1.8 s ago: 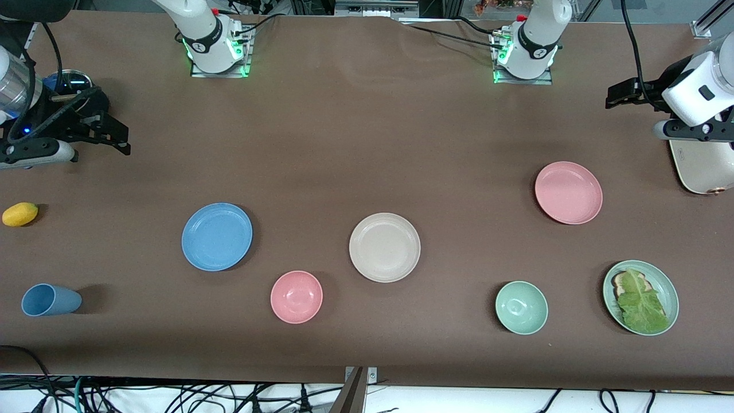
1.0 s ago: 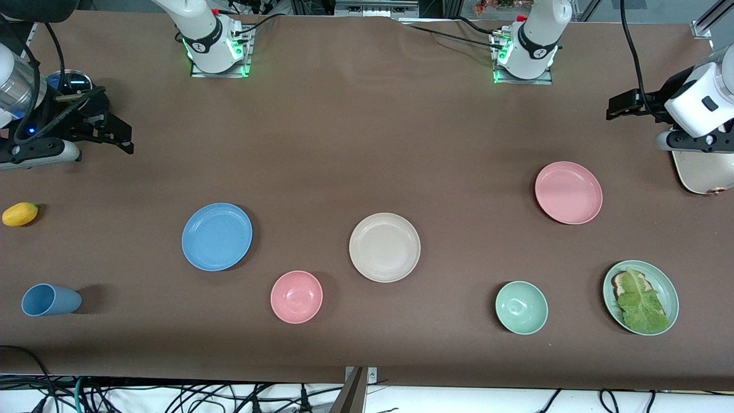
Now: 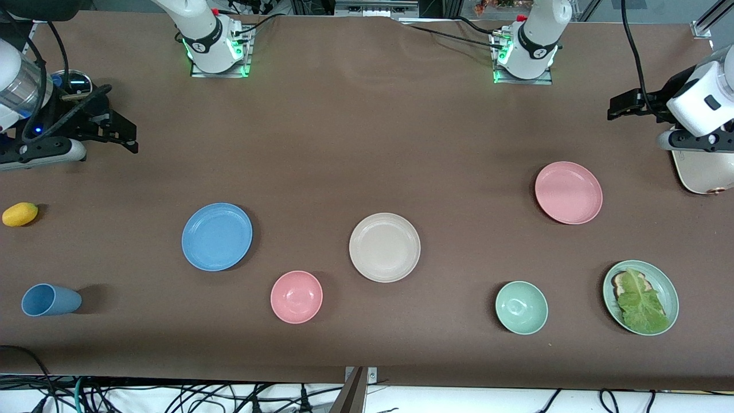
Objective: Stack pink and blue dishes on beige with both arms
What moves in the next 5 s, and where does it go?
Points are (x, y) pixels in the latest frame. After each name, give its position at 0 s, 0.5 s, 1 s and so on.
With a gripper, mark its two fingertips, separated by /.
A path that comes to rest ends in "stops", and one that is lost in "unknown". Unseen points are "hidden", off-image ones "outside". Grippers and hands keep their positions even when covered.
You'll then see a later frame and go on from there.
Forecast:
pink plate: (569, 193) (569, 193) (569, 193) (569, 193) (569, 193) (569, 193) (569, 193) (569, 193) (570, 193) (570, 194) (539, 203)
robot's left gripper: (610, 114)/(656, 117) (602, 142)/(645, 144) (594, 163)/(631, 163) (608, 176)/(641, 178) (611, 182)/(643, 186) (605, 187)/(634, 192) (597, 186)/(621, 192) (588, 190)/(610, 196) (594, 195)/(599, 196) (600, 200)/(602, 201) (583, 211)/(584, 212)

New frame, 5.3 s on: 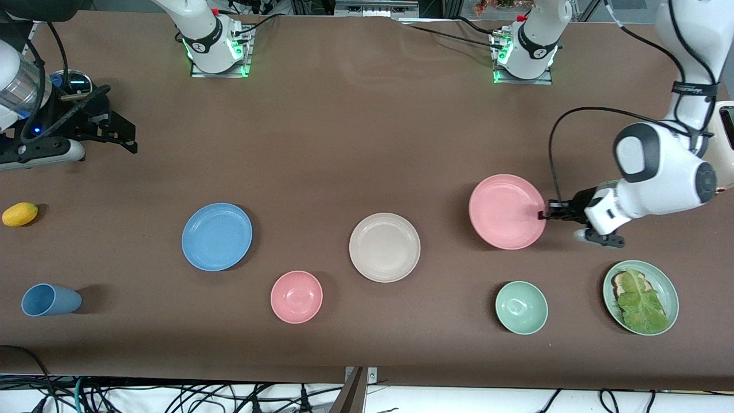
pink plate: (507, 211) (446, 217) (396, 234) (386, 243) stops
robot's left gripper: (541, 216)/(543, 216) (478, 218)/(479, 218) (420, 225)/(421, 225) (415, 236)/(416, 235) (418, 240)/(419, 240) (413, 242)/(425, 240) (408, 243)/(437, 239) (435, 228)/(468, 225) (498, 231)/(532, 234) (560, 225)/(594, 233) (590, 199)/(634, 210)
robot's right gripper: (86, 157)/(133, 150) (86, 157)/(133, 150) (86, 157)/(133, 150) (86, 157)/(133, 150) (86, 157)/(133, 150) (79, 158)/(126, 152) (76, 160)/(123, 155) (94, 181)/(138, 175) (133, 230)/(170, 226) (155, 244)/(188, 240) (167, 236)/(192, 234)

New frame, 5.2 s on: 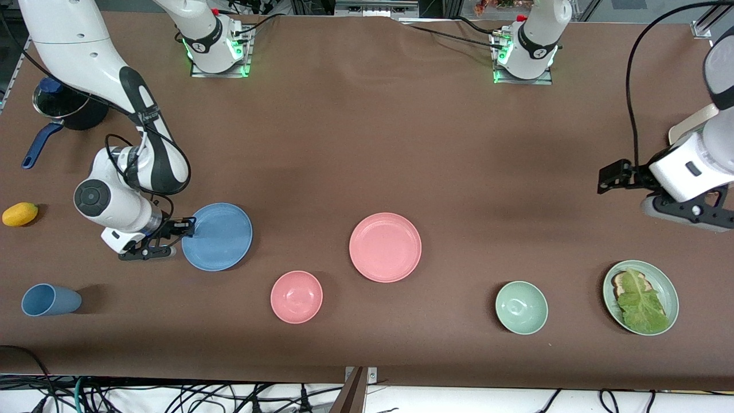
blue plate: (217, 236) (214, 237) (219, 240) (233, 236) (289, 235) (345, 233) (385, 234) (386, 241) stops
robot's left gripper: (600, 190)/(645, 200) (619, 177)/(666, 186) (631, 167)/(682, 176) (633, 139)/(684, 146) (637, 130)/(687, 133) (628, 125)/(677, 128) (616, 139)/(662, 142) (611, 152)/(655, 153) (612, 153)/(656, 155) stops
robot's right gripper: (169, 236)/(190, 234) (179, 235)/(183, 235) (180, 241)/(182, 240) (190, 241)/(192, 241) (271, 231)/(273, 230) (337, 223)/(338, 223) (348, 225)/(350, 225) (351, 231)/(353, 232) (342, 234)/(353, 236) (297, 242)/(325, 246) (206, 225)/(245, 225)

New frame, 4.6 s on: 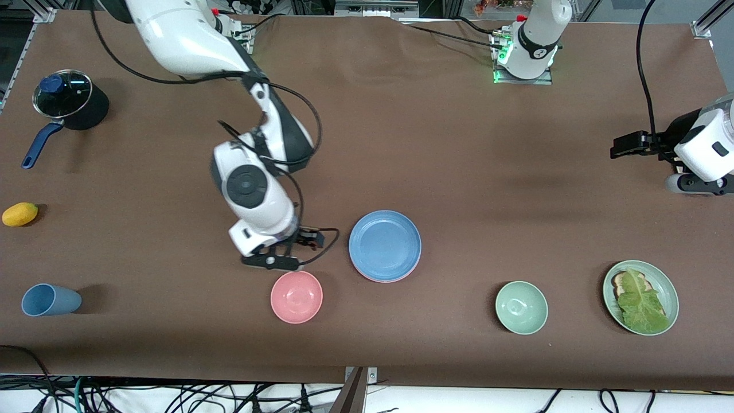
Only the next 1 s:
robot's right gripper: (278, 242)/(311, 246) (187, 213)/(227, 212) (125, 159)/(169, 156)

